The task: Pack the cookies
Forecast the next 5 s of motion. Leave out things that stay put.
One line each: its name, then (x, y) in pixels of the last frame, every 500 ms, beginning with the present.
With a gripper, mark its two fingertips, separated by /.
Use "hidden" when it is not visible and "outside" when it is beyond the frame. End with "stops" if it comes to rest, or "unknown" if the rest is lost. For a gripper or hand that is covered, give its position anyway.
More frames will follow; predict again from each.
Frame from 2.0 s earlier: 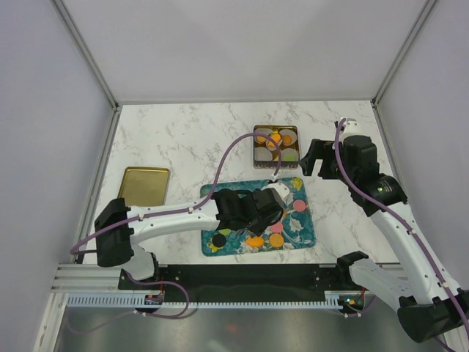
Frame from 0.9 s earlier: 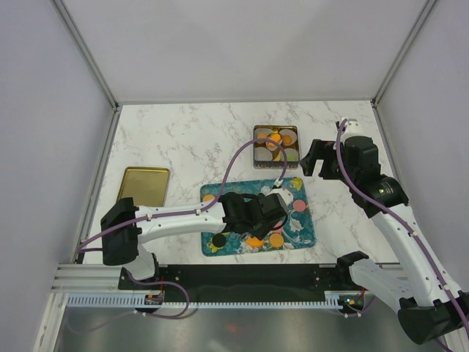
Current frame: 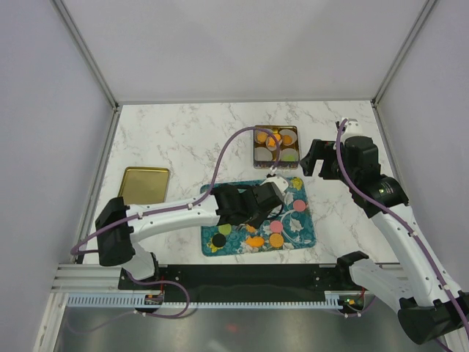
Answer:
metal tongs: (260, 215) (256, 186) (253, 160) (251, 161) (251, 161) (251, 162) (238, 151) (191, 138) (182, 146) stops
robot's left gripper: (252, 211)/(259, 217) (248, 171)/(257, 175) (246, 161)/(254, 165) (244, 162)/(252, 166) (244, 162)/(253, 166) (244, 163)/(254, 167) (235, 154)/(245, 158) (180, 141)/(190, 140) (176, 158)/(187, 156) (174, 158)/(192, 154) (164, 150)/(180, 145)

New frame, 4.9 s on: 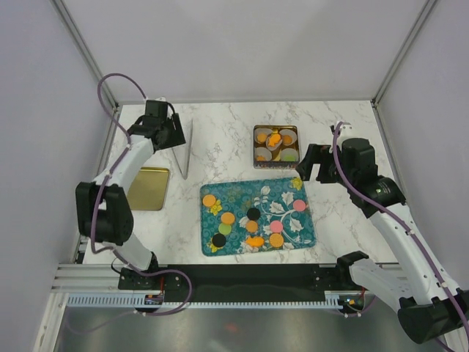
Santa tin lid with gold inside: (144, 188) (144, 188) (144, 188) (144, 190) (144, 192) (146, 188) (158, 162) (200, 132) (229, 117) (246, 119) (254, 120)
robot's left gripper: (165, 146)/(182, 142) (164, 187)/(176, 184) (164, 182)/(175, 180) (164, 186)/(172, 184) (164, 186)/(164, 186) (162, 180)/(162, 180) (173, 147)/(173, 147) (202, 112)/(202, 112) (217, 106)/(217, 106) (231, 108)/(231, 108) (233, 109)/(233, 109)
robot's right gripper: (297, 167)/(322, 167) (296, 170)/(321, 170) (296, 172)/(321, 172) (296, 172)/(321, 172) (295, 172)/(320, 172) (292, 171)/(315, 172) (285, 165)/(307, 165) (268, 138)/(281, 139) (265, 127)/(266, 131) (268, 120)/(261, 125) (272, 119)/(264, 123)

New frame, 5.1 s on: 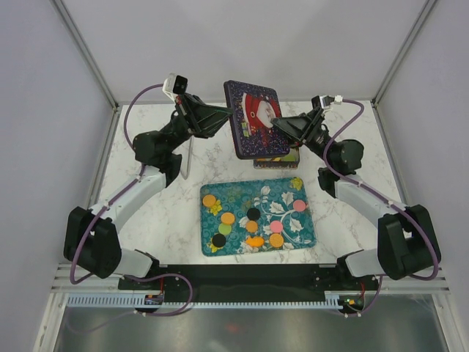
Santa tin lid with gold inside: (256, 120) (260, 120) (264, 119) (267, 123) (265, 126) (266, 123) (272, 119) (269, 119) (266, 120) (265, 120) (262, 122)
robot's left gripper: (233, 110)/(233, 110) (233, 111)/(233, 111) (243, 114)/(237, 111) (247, 118)/(243, 115) (247, 127)/(247, 124) (244, 131)/(247, 127) (236, 128)/(238, 125) (248, 135)/(250, 131) (250, 131)/(251, 129) (252, 129)/(252, 127) (253, 126)/(253, 125)
robot's right gripper: (272, 120)/(265, 123) (277, 119)/(271, 122) (279, 119)/(276, 121) (284, 123)/(281, 124) (281, 125)/(279, 127) (280, 120)/(278, 122) (286, 116)/(285, 118) (282, 116)/(280, 118) (277, 117)/(276, 119) (276, 120)/(276, 122) (274, 124)/(280, 132)

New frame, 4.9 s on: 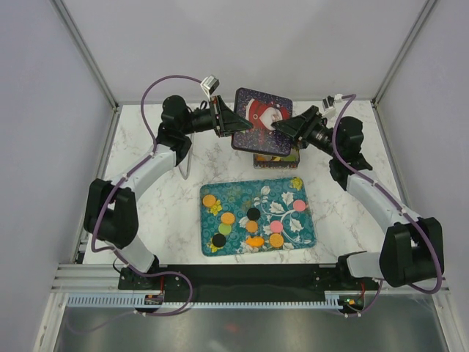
Santa tin lid with gold inside: (262, 122) (262, 122) (265, 119) (271, 114) (277, 117) (280, 128) (280, 135) (279, 138) (278, 141) stops
robot's left gripper: (253, 126)/(253, 125) (253, 126)/(253, 125) (255, 126)/(255, 124) (264, 115)/(264, 114) (270, 120)/(270, 118) (274, 129)/(274, 128) (272, 138)/(272, 137) (271, 141)/(271, 140) (270, 143)/(270, 141) (268, 144)/(268, 142) (265, 146)/(265, 141)
robot's right gripper: (273, 124)/(277, 132) (275, 125)/(283, 134) (281, 126)/(296, 136) (293, 114)/(312, 124) (296, 117)/(313, 127) (292, 123)/(309, 133) (289, 129)/(304, 139) (288, 133)/(303, 142) (287, 136)/(302, 146) (287, 139)/(301, 149) (287, 140)/(300, 149)

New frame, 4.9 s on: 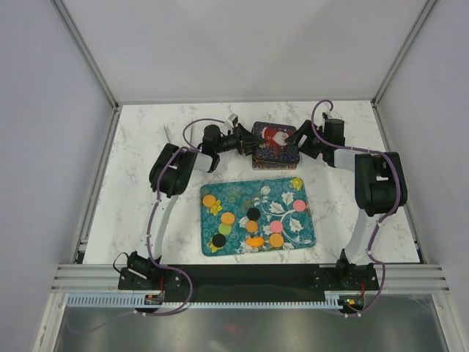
robot's left gripper: (265, 146)/(265, 141) (260, 147)/(261, 141) (254, 148)/(255, 142) (250, 147)/(251, 141) (246, 151)/(248, 144) (243, 152)/(248, 143) (246, 147)/(254, 139) (247, 149)/(256, 142) (248, 150)/(257, 143) stops
robot's right gripper: (287, 140)/(300, 149) (287, 140)/(300, 149) (286, 141)/(299, 149) (285, 140)/(298, 148) (284, 141)/(297, 149) (283, 140)/(297, 148) (281, 139)/(296, 147) (279, 138)/(294, 145) stops

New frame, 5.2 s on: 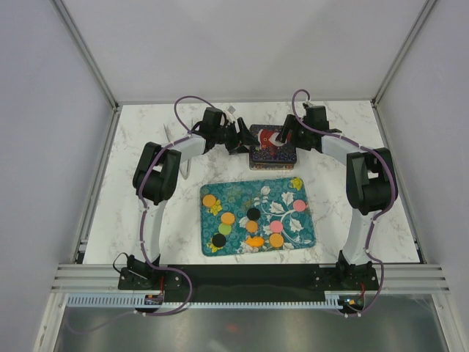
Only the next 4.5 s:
robot's left gripper: (249, 151)/(259, 145) (249, 153)/(259, 147) (250, 156)/(260, 149) (251, 157)/(262, 151) (252, 158)/(262, 151) stops
robot's right gripper: (277, 140)/(294, 145) (276, 140)/(294, 145) (277, 141)/(295, 146) (281, 144)/(298, 152) (284, 147)/(298, 154) (285, 146)/(299, 153) (285, 147)/(298, 152) (284, 146)/(298, 150) (284, 147)/(299, 151) (281, 148)/(298, 152)

